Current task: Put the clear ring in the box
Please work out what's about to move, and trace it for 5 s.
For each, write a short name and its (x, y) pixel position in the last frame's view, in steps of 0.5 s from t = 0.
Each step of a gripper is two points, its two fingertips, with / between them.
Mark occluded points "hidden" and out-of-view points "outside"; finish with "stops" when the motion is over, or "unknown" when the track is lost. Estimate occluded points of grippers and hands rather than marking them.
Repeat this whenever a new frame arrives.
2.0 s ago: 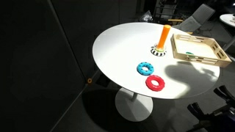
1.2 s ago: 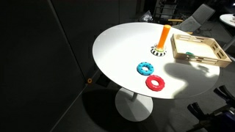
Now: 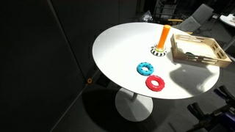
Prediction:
gripper: (226, 16)/(213, 23) (224, 18)/(212, 25) (206, 32)/(195, 37) (194, 37)/(183, 39) (193, 38)/(182, 41) (190, 42)/(179, 45) (180, 47)/(169, 50) (174, 47)/(164, 50) (169, 47)/(159, 50) (164, 48)/(155, 50) (163, 47)/(154, 50)

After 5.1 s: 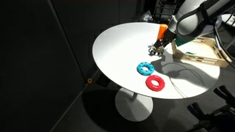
clear ring: (157, 47) (158, 45) (160, 37) (161, 26) (168, 20) (177, 22) (189, 32) (197, 46) (200, 56) stops
gripper: (163, 47)/(154, 50) (164, 45)/(156, 48) (164, 40)/(156, 43) (167, 28)/(158, 31) (174, 20)/(164, 22) (186, 21)/(175, 24) (199, 31)/(188, 34) (211, 46)/(198, 48) (213, 57)/(200, 59) (213, 57)/(199, 59) (210, 50)/(196, 52)

